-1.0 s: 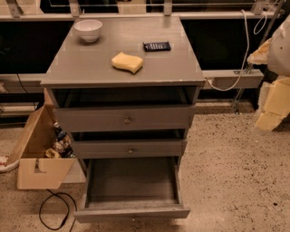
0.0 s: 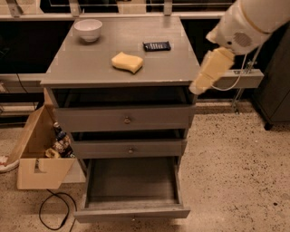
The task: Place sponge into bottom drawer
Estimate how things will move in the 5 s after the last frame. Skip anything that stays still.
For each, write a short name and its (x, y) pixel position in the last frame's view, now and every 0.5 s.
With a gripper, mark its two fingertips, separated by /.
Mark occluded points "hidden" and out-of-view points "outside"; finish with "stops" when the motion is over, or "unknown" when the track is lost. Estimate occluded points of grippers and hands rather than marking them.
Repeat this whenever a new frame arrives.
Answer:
yellow sponge: (127, 63) (127, 63) (127, 63) (127, 63) (127, 63) (127, 63) (127, 63) (126, 63) (124, 63) (133, 57) (149, 59)
robot gripper with yellow fingers: (193, 92)/(192, 85) (183, 88)/(183, 81) (172, 85)/(173, 77) (152, 80)/(154, 71) (137, 77)/(141, 67) (127, 75)/(131, 64) (121, 75)/(125, 63) (119, 75)/(123, 61) (121, 75)/(126, 59) (135, 69)/(139, 56) (153, 72)/(157, 59)

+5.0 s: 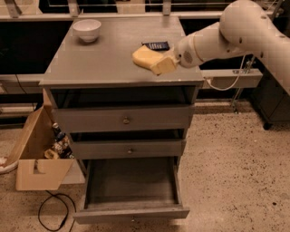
yellow sponge: (149, 59) (154, 75) (154, 85) (139, 126) (119, 151) (120, 155) (126, 168) (127, 179) (128, 185) stops
robot gripper with yellow fingers: (153, 72)/(157, 59) (159, 89)/(162, 75) (158, 99)/(161, 85) (143, 140)/(146, 126) (123, 164)/(126, 151) (124, 167)/(127, 156) (129, 178)/(131, 168) (130, 188)/(132, 179) (130, 193)/(133, 185) stops

